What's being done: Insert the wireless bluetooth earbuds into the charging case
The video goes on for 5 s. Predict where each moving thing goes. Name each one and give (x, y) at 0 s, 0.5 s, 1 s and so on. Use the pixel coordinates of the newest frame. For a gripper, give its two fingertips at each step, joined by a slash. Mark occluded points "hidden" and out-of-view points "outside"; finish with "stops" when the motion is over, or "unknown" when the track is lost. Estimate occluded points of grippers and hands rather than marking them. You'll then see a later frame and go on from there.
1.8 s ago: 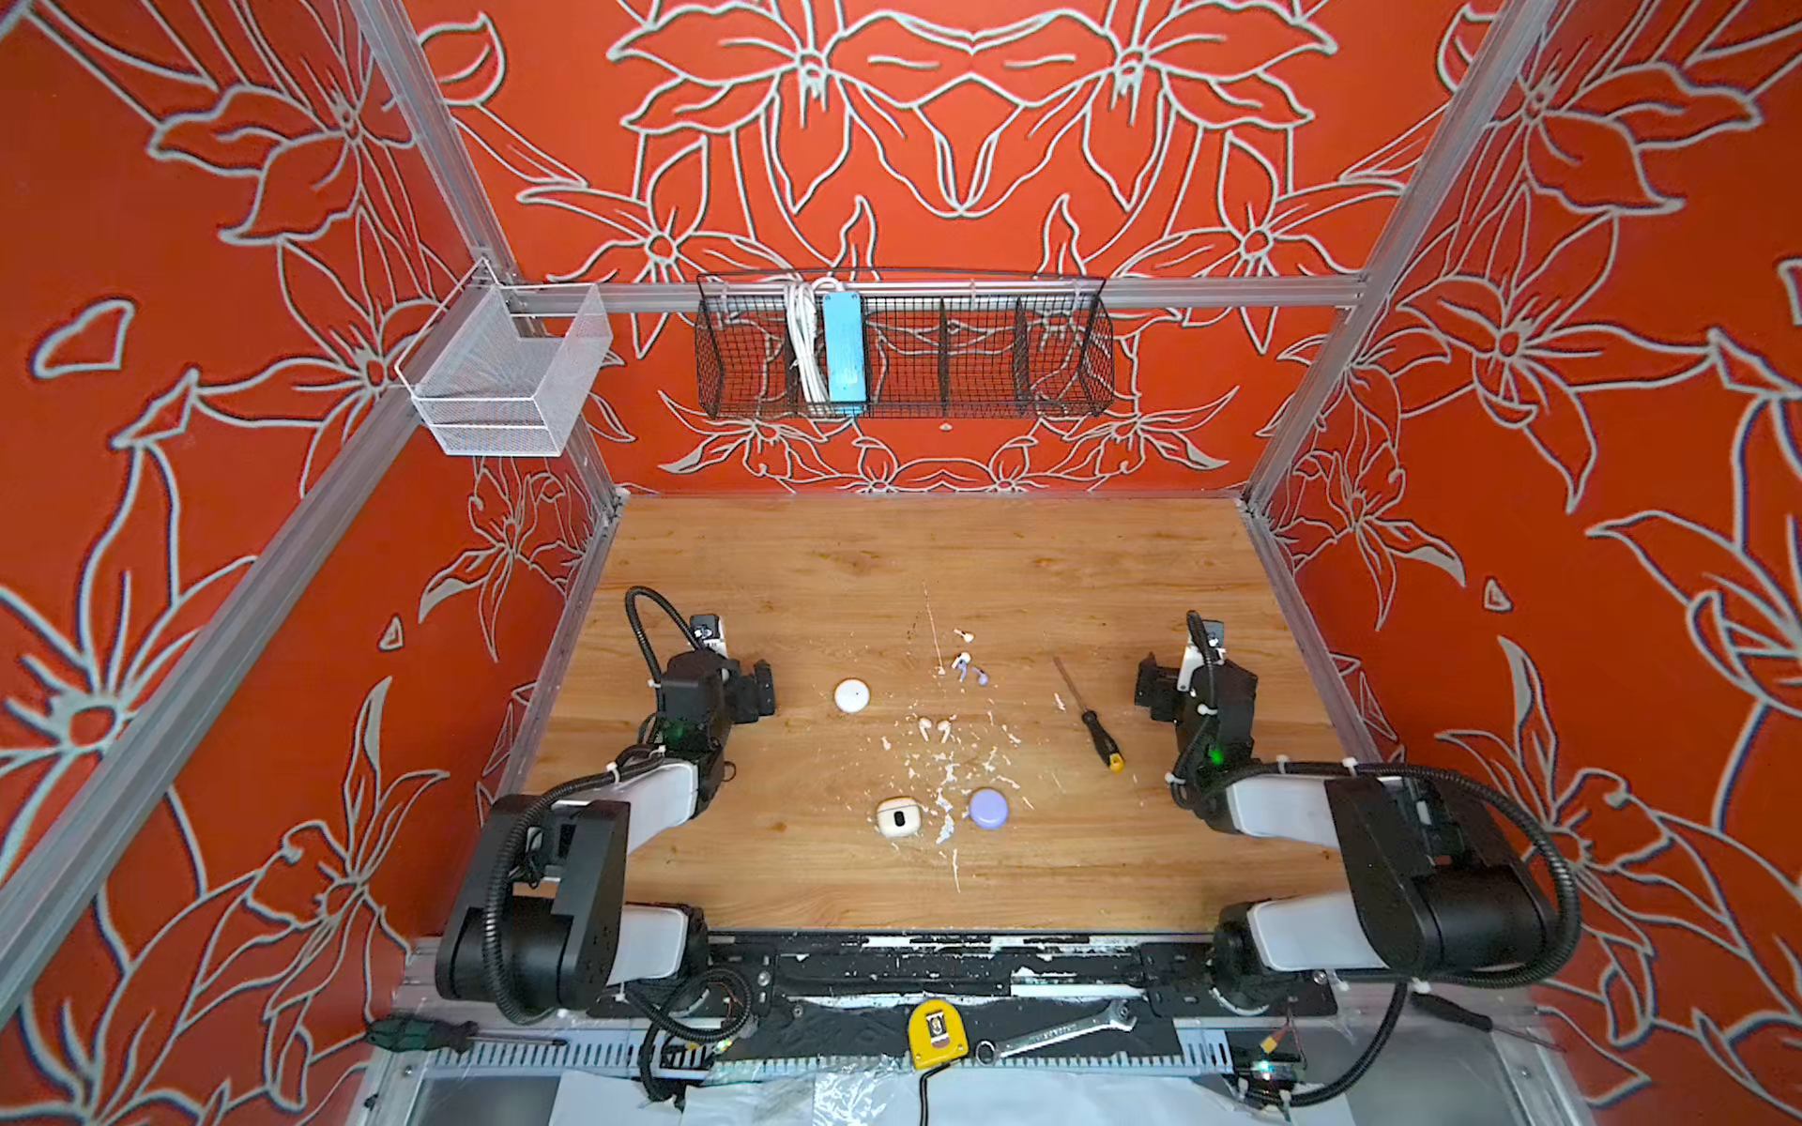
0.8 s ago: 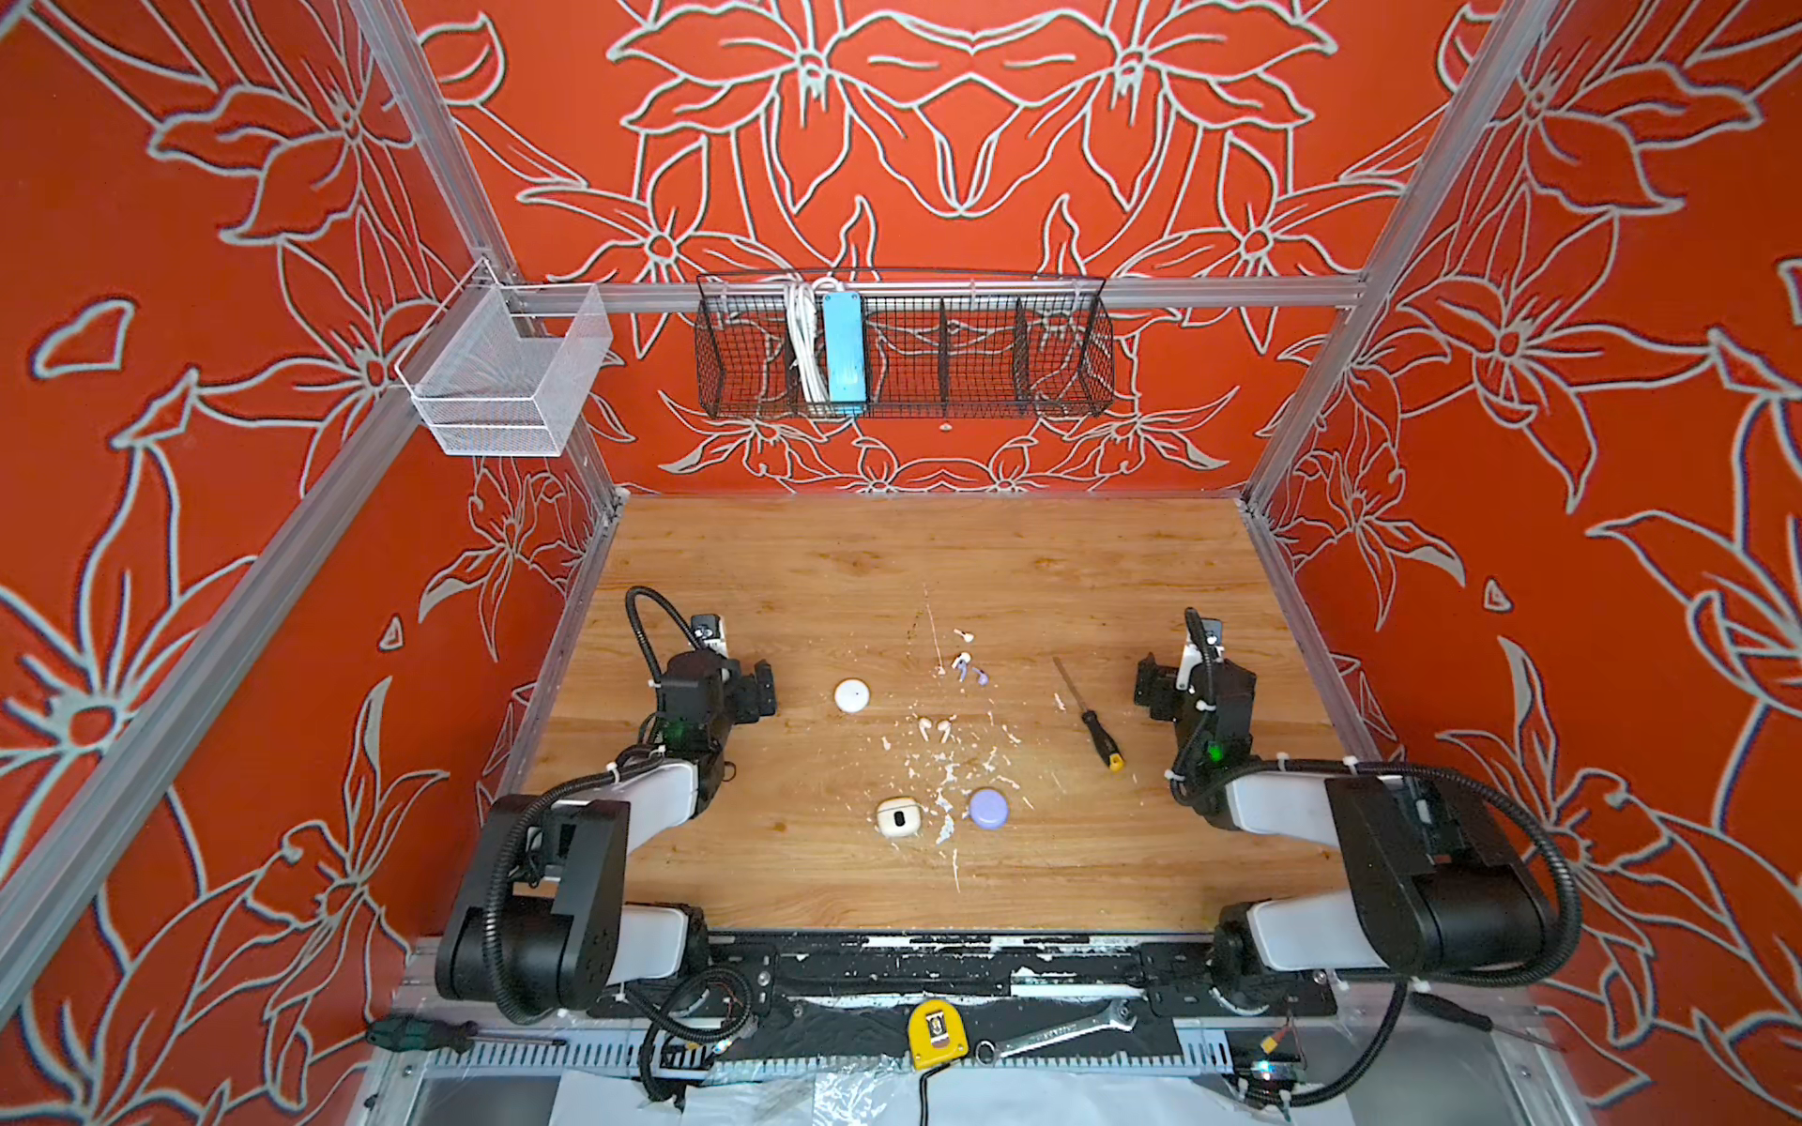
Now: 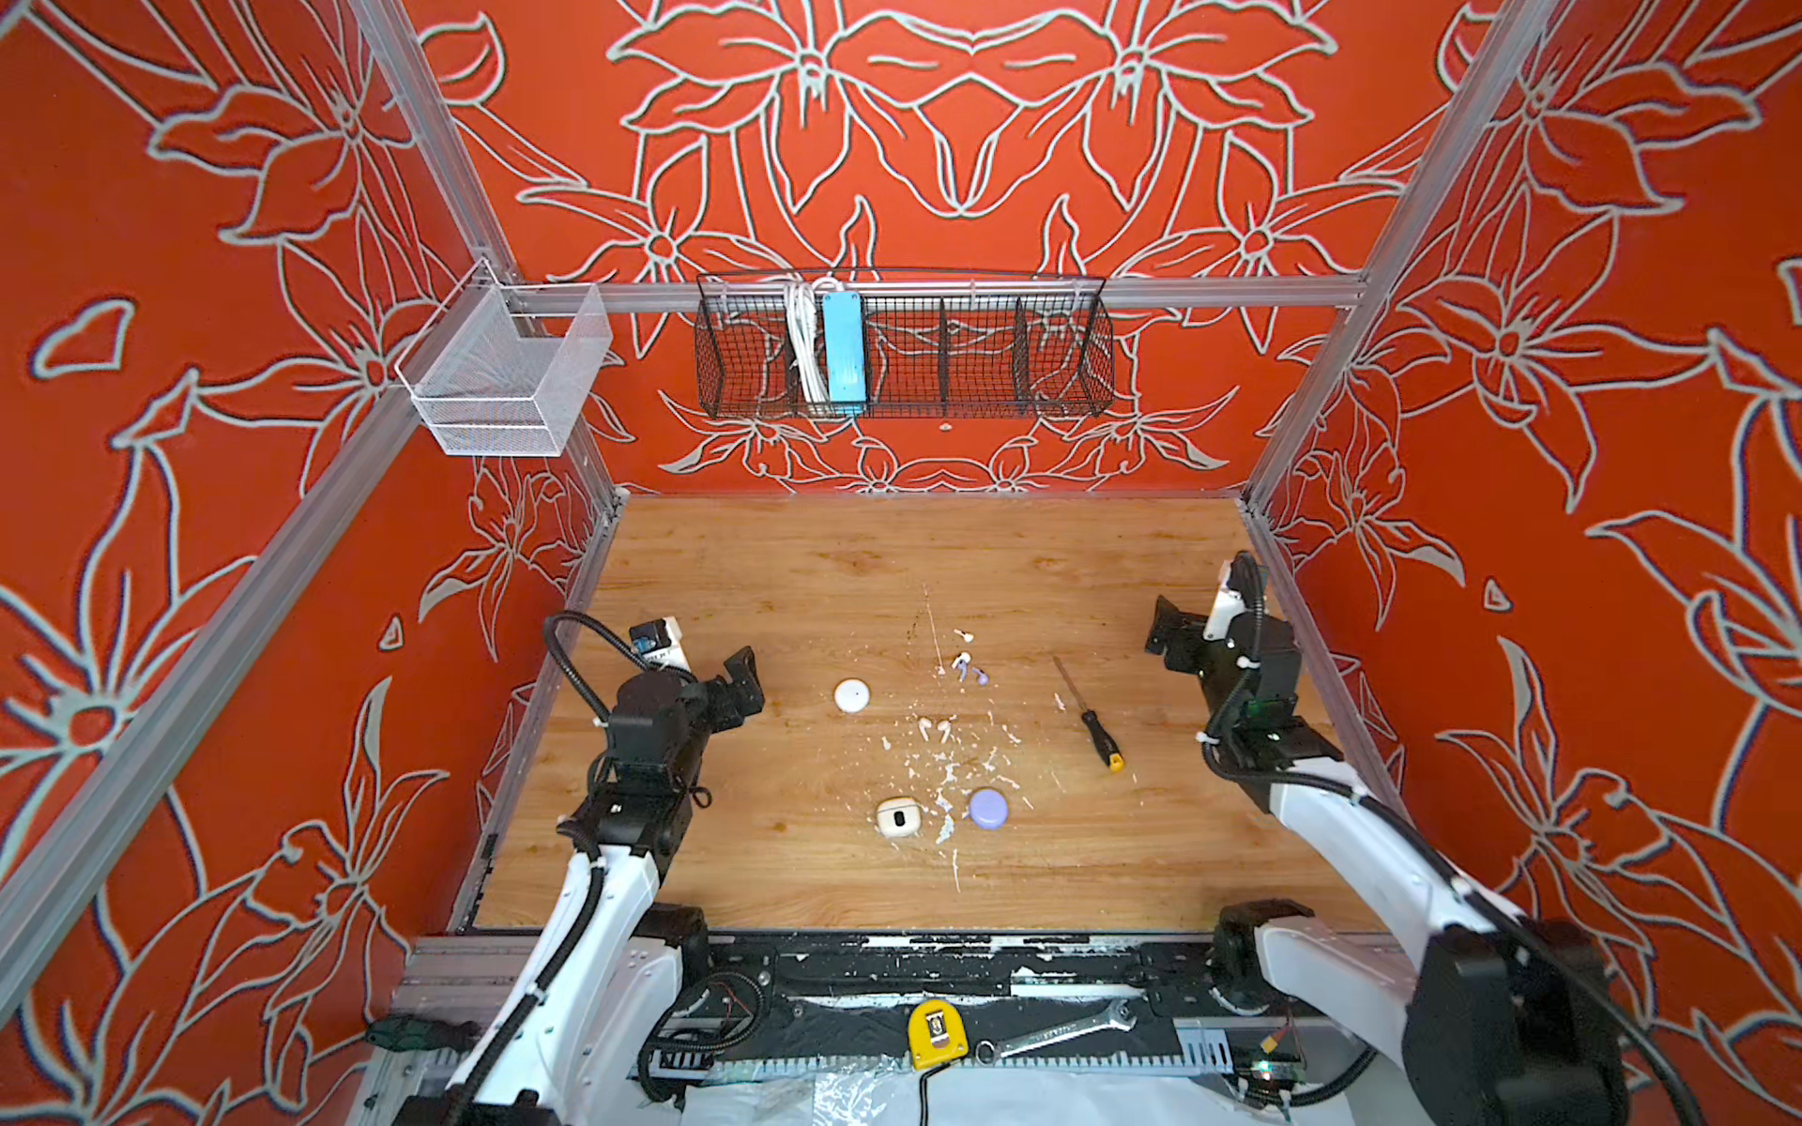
right gripper: (1149, 647)/(1160, 597) (1031, 667)/(1011, 611) (921, 690)/(905, 646) (854, 687)/(839, 652) (855, 683)/(838, 650) (859, 700)/(842, 666) (861, 727)/(844, 692) (852, 751)/(830, 711) (858, 753)/(828, 717) (839, 737)/(834, 703) (824, 723)/(838, 693)

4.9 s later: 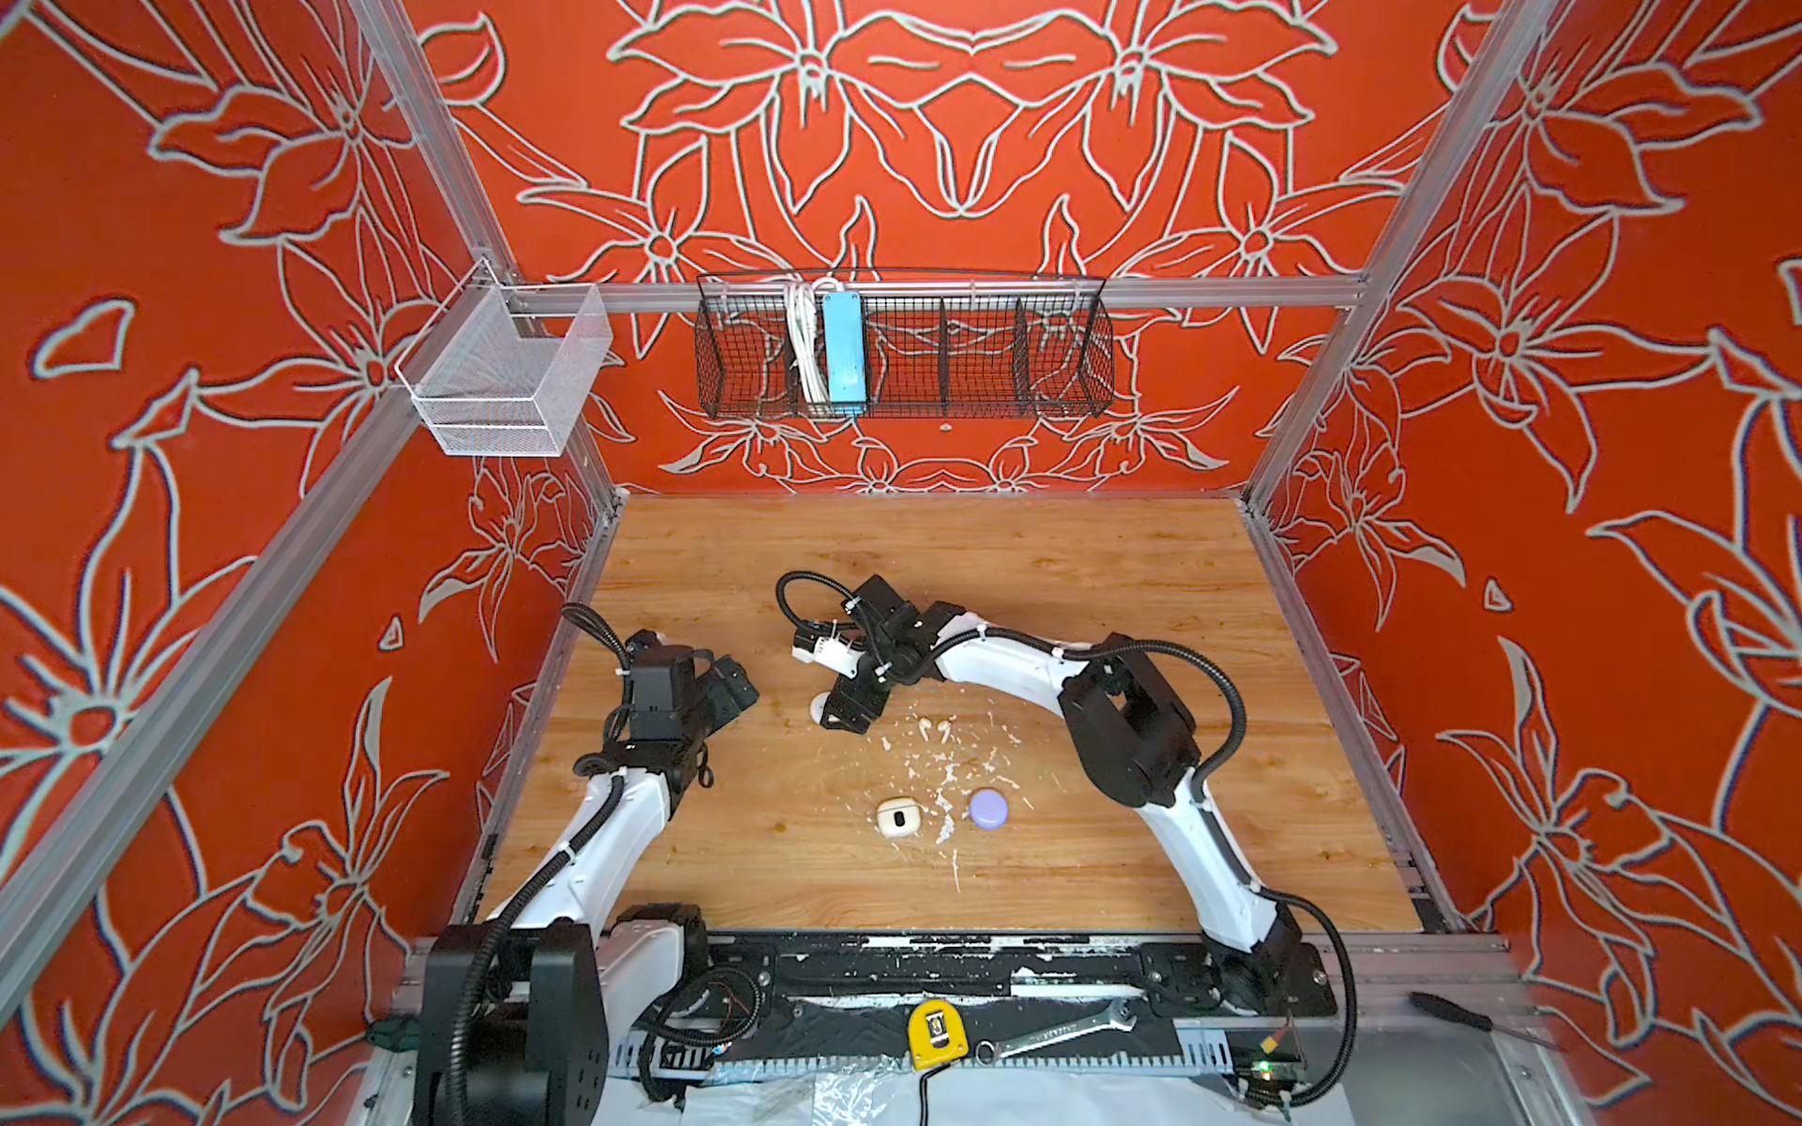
white round charging case: (828, 709) hidden hidden hidden (831, 701) (834, 660) (850, 633) (870, 635) (888, 631) stops
left gripper: (755, 695)/(732, 662) (755, 695)/(732, 660) (755, 695)/(732, 659) (756, 695)/(733, 659) (757, 695)/(735, 659) (762, 694)/(750, 654) (766, 690)/(780, 636) (775, 693)/(792, 638) (807, 674)/(806, 633) (854, 643)/(824, 626) (869, 645)/(843, 627)
right gripper: (825, 723)/(839, 692) (820, 723)/(834, 694) (816, 723)/(831, 695) (820, 721)/(834, 693) (825, 718)/(839, 690) (825, 676)/(843, 647) (839, 650)/(859, 616) (860, 654)/(878, 616) (880, 651)/(895, 611) stops

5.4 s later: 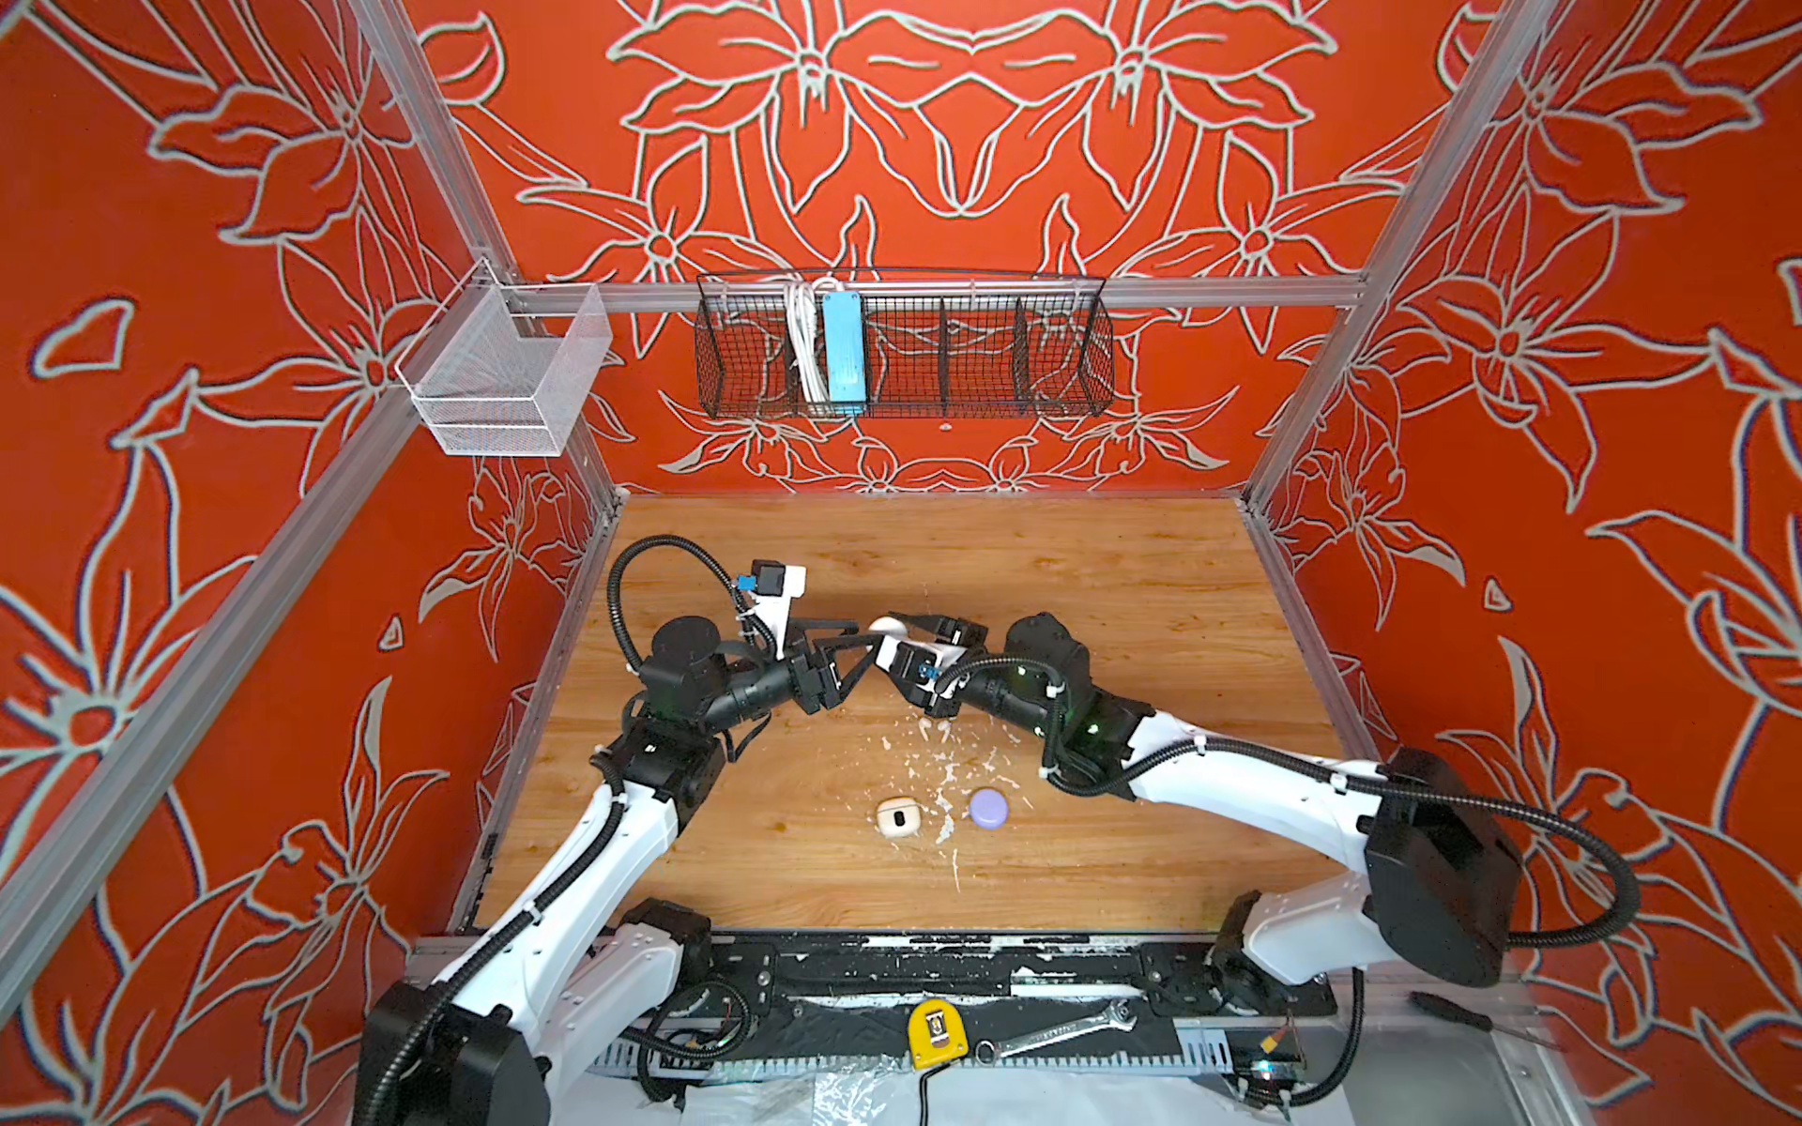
white round charging case: (887, 633) (889, 633) (891, 632) (892, 631) (893, 631) (888, 638) (877, 666) (881, 692) stops
left gripper: (878, 645)/(856, 625) (882, 648)/(865, 629) (886, 650)/(872, 631) (890, 650)/(875, 631) (891, 647)/(883, 632) (893, 652)/(884, 641) (884, 680)/(871, 667) (886, 706)/(874, 692) stops
right gripper: (878, 653)/(898, 616) (880, 653)/(900, 616) (883, 653)/(901, 614) (887, 653)/(901, 611) (887, 653)/(901, 611) (882, 665)/(907, 603) (887, 697)/(918, 615) (898, 714)/(919, 637) (900, 710)/(910, 646) stops

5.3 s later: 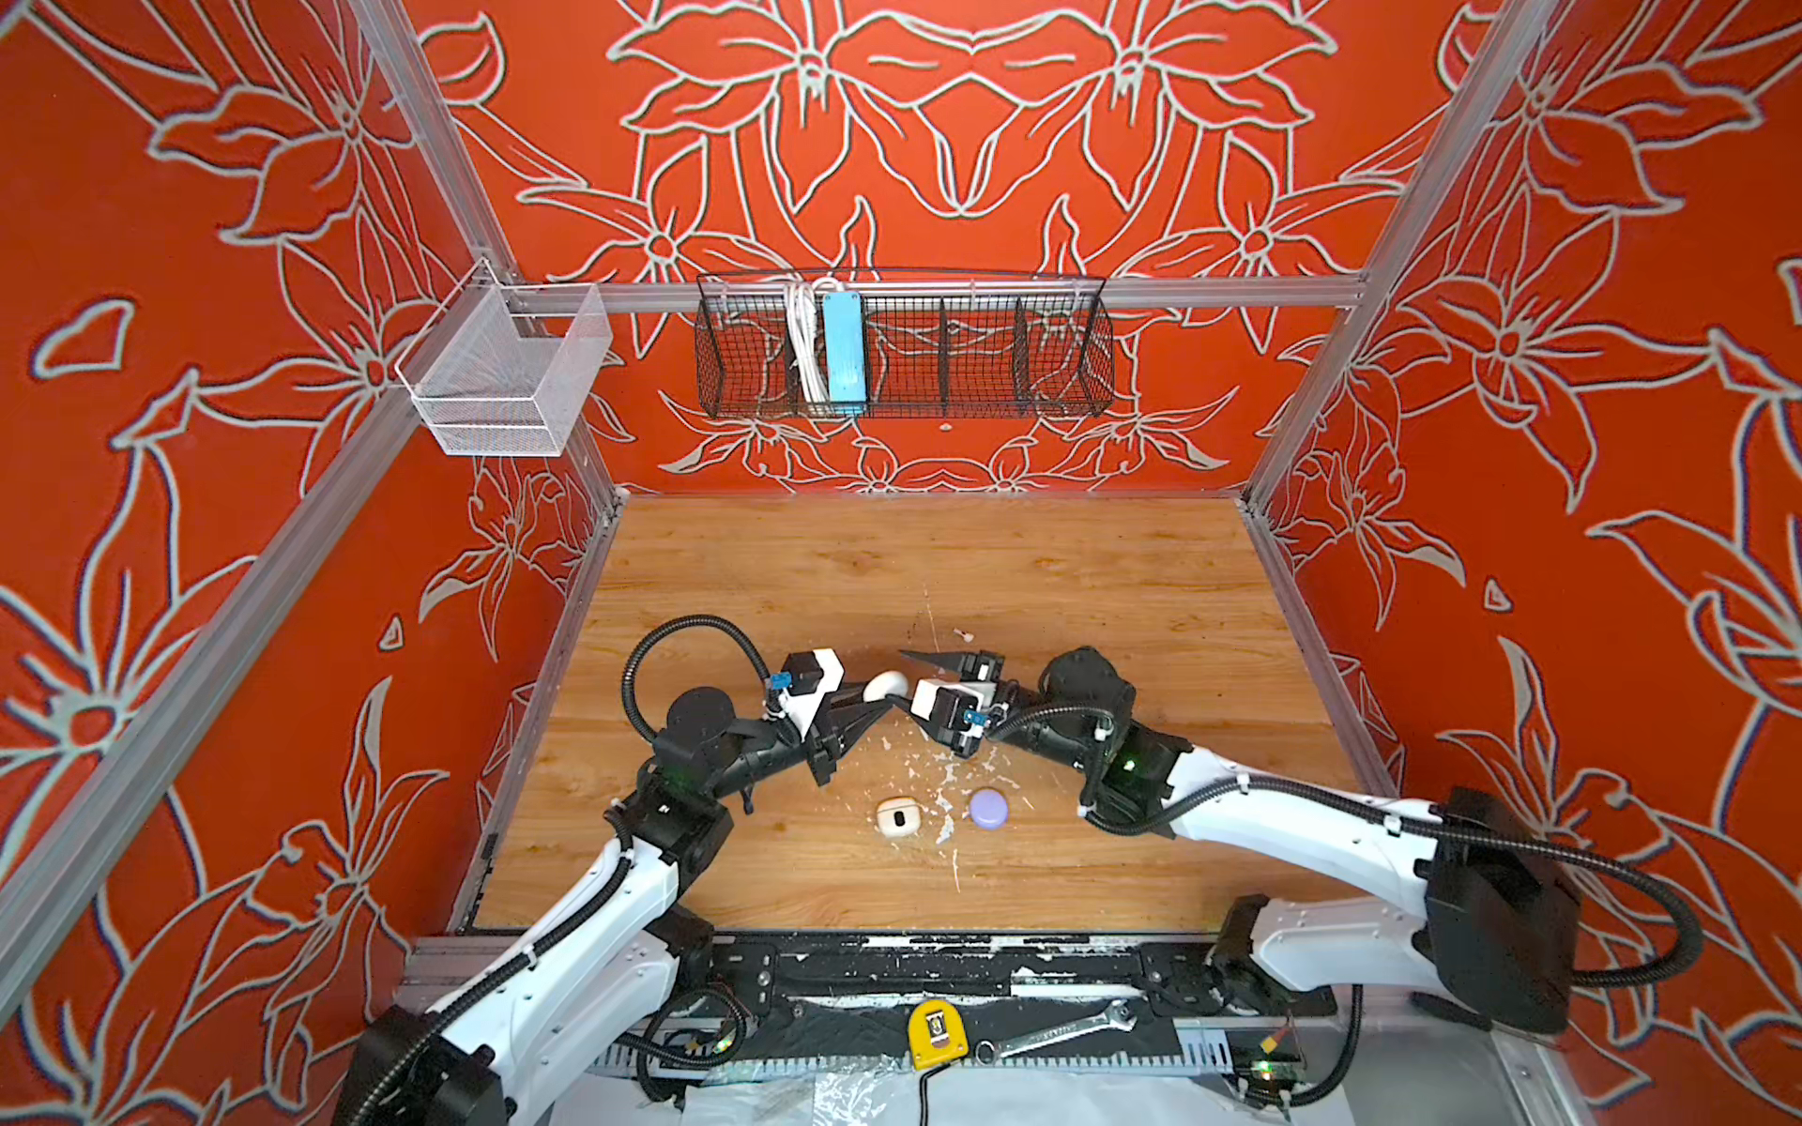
white round charging case: (887, 690) (887, 684) (887, 676) (887, 667) (875, 664) (871, 664) (874, 666) (871, 664) stops
right gripper: (898, 704)/(898, 650) (907, 678)/(909, 628) (909, 664)/(915, 622) (1005, 588)/(991, 526) (982, 648)/(974, 602) (966, 696)/(960, 660) (963, 704)/(955, 669) (961, 677)/(956, 646) (960, 650)/(957, 622) stops

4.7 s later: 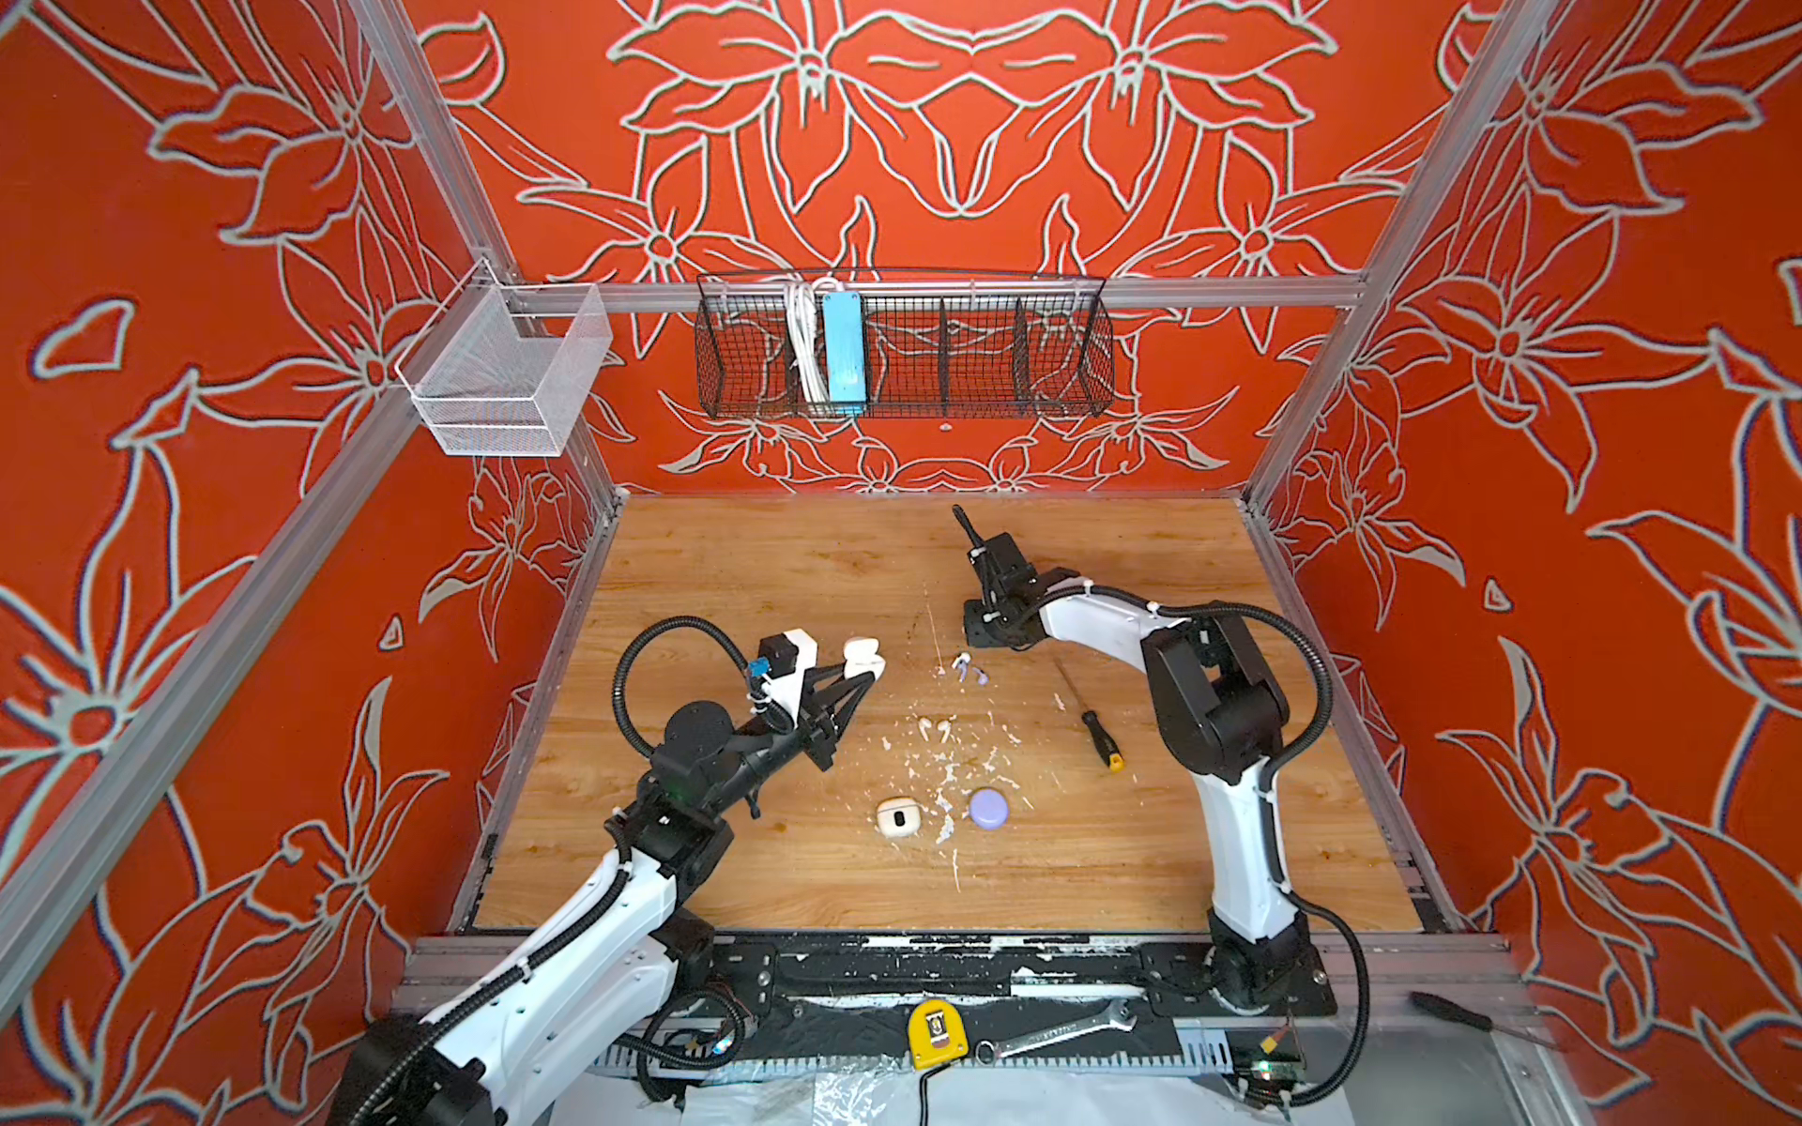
right gripper: (971, 645)/(969, 616) (974, 639)/(971, 611) (968, 639)/(964, 611) (961, 639)/(956, 611) (955, 639)/(949, 611) (953, 637)/(948, 612) (951, 640)/(945, 618) (961, 629)/(956, 611) (979, 589)/(974, 575) (976, 633)/(973, 619) (927, 663)/(925, 650)

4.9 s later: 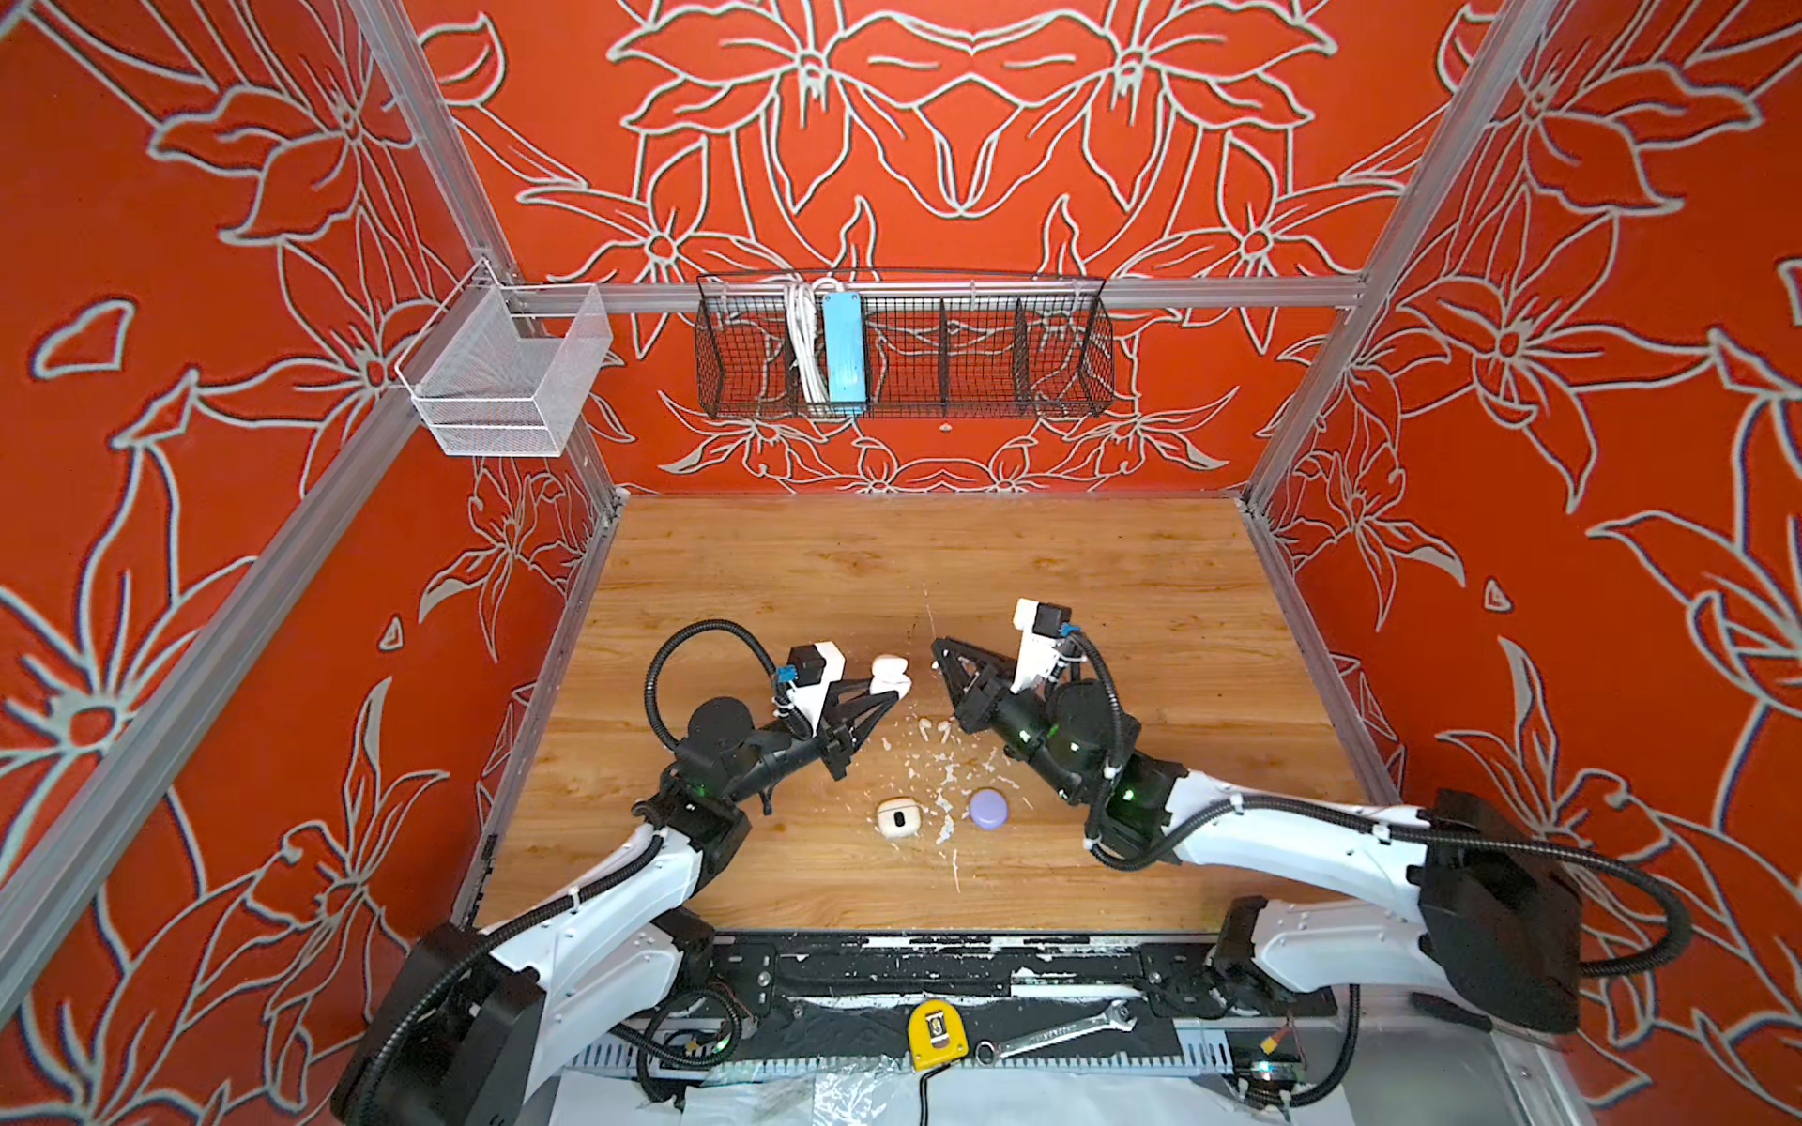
white earbud: (935, 650) (904, 669) (899, 664) (893, 664) (885, 662) (895, 653) (887, 662) (884, 662) hidden hidden hidden
right gripper: (938, 656)/(935, 642) (904, 675)/(906, 663) (899, 669)/(902, 655) (893, 667)/(895, 653) (885, 667)/(888, 653) (895, 656)/(901, 642) (887, 664)/(893, 650) (881, 664)/(887, 653) (874, 669)/(890, 653) (877, 673)/(900, 649) (926, 671)/(935, 628)

